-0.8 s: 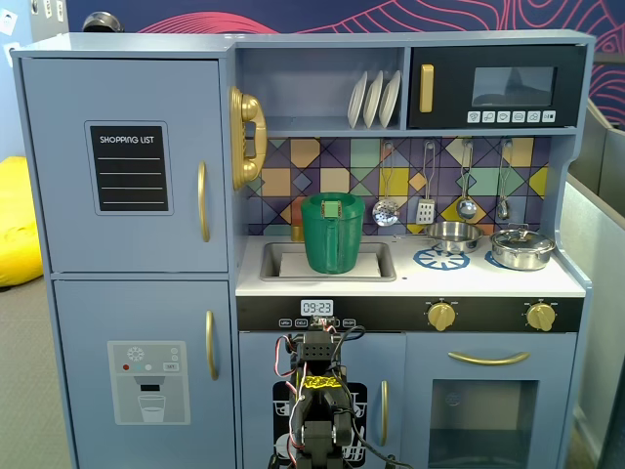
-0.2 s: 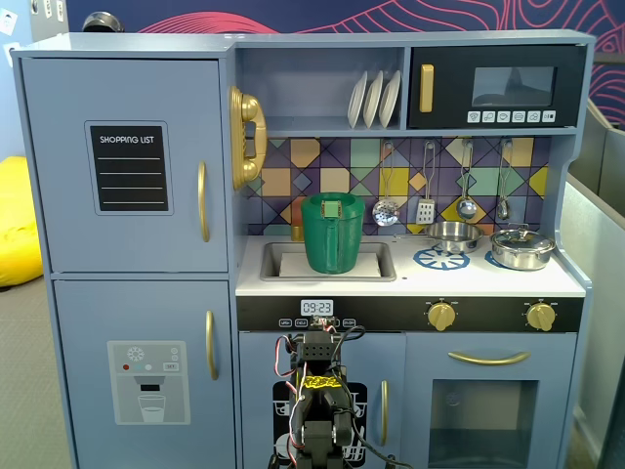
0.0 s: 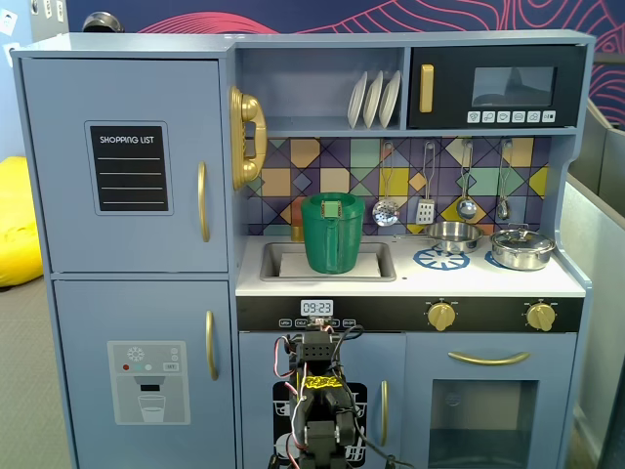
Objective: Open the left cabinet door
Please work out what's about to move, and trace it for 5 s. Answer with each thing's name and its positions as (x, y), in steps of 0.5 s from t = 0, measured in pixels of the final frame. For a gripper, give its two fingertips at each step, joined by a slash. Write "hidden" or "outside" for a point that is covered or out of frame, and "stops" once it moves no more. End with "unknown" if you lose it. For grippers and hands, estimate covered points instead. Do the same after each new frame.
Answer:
blue cabinet door with shopping list: (128, 165) (128, 165) (128, 165) (128, 165) (128, 166) (124, 170) (117, 176) (114, 178) (101, 182) (89, 186) (84, 188)
gripper: (324, 422)/(323, 422) (285, 373)/(284, 373) (243, 268)/(236, 270) (230, 228)/(216, 232) (207, 208)/(193, 213) (174, 216)/(162, 223) (175, 226)/(167, 233) (233, 220)/(224, 223) (189, 231)/(182, 235) (145, 241)/(141, 245) (263, 290)/(262, 290)

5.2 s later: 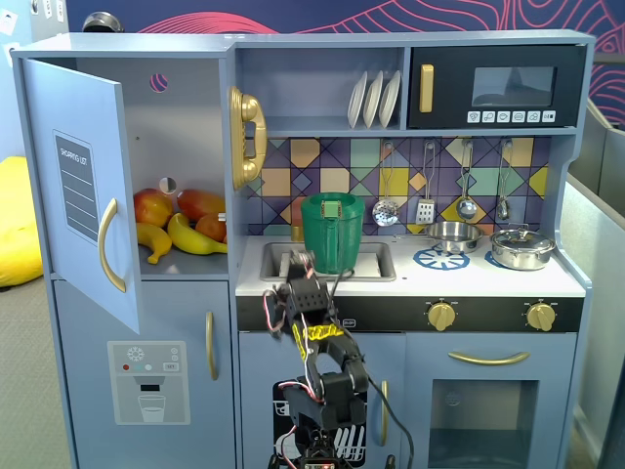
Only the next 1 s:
gripper: (290, 340)/(289, 340) (320, 406)/(319, 406) (326, 421)/(325, 421)

